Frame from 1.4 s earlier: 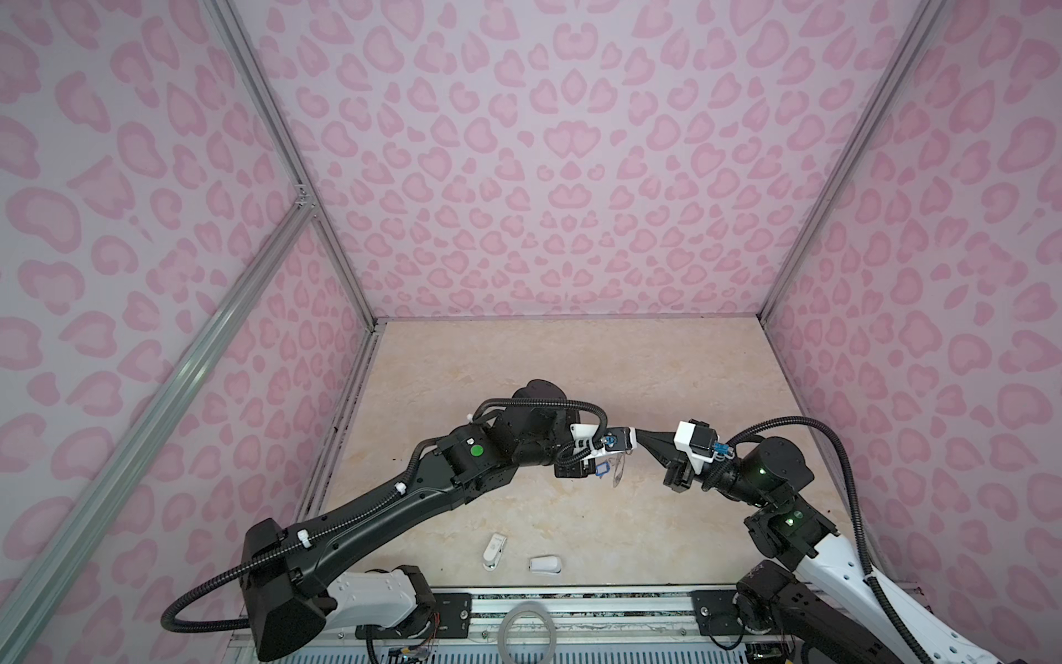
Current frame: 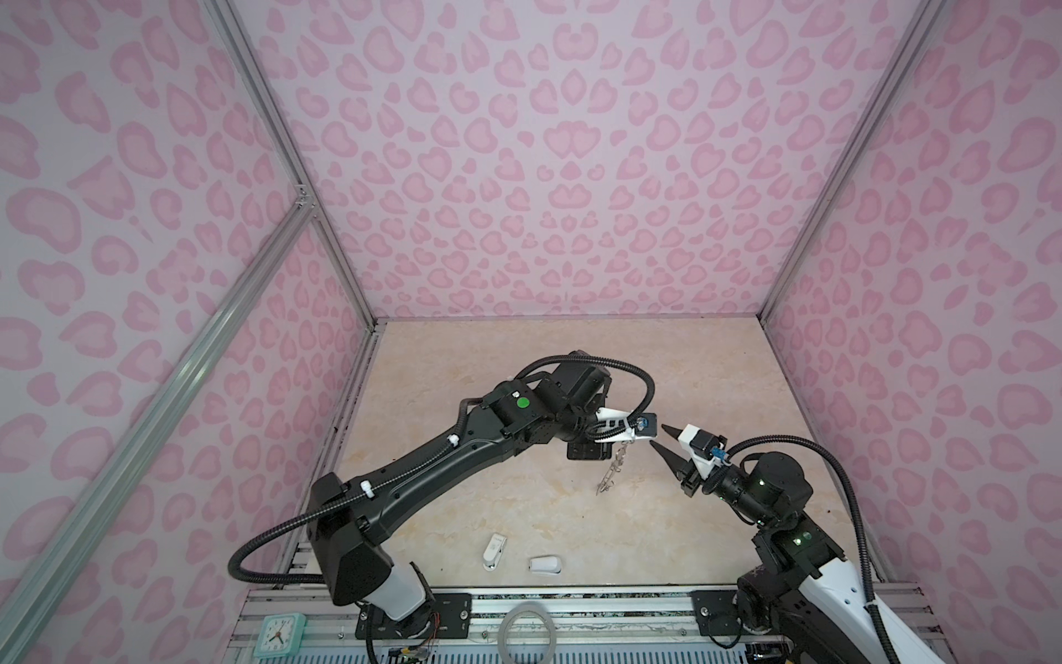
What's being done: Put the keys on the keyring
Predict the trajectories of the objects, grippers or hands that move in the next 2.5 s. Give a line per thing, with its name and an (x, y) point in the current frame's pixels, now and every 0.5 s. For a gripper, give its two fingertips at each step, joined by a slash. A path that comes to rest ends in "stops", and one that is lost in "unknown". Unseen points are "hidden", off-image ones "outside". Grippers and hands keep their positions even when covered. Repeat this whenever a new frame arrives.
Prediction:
metal keyring plate: (612, 466) (689, 432) (650, 448) (634, 446) (618, 446) (602, 445)
blue-tagged key: hidden hidden (680, 448) (675, 447) (664, 445) (653, 444)
red-tagged key: hidden (677, 413) (631, 428) hidden hidden (553, 433)
robot's left gripper: (618, 435)/(618, 437) (676, 410)/(676, 411) (624, 428)/(625, 429) (575, 436)/(575, 437) (555, 430)/(557, 437) (489, 406)/(520, 429)
robot's right gripper: (651, 440)/(661, 427) (729, 407)/(750, 403) (723, 417)/(743, 414) (711, 424)/(731, 422) (705, 426)/(724, 423) (698, 430)/(742, 430)

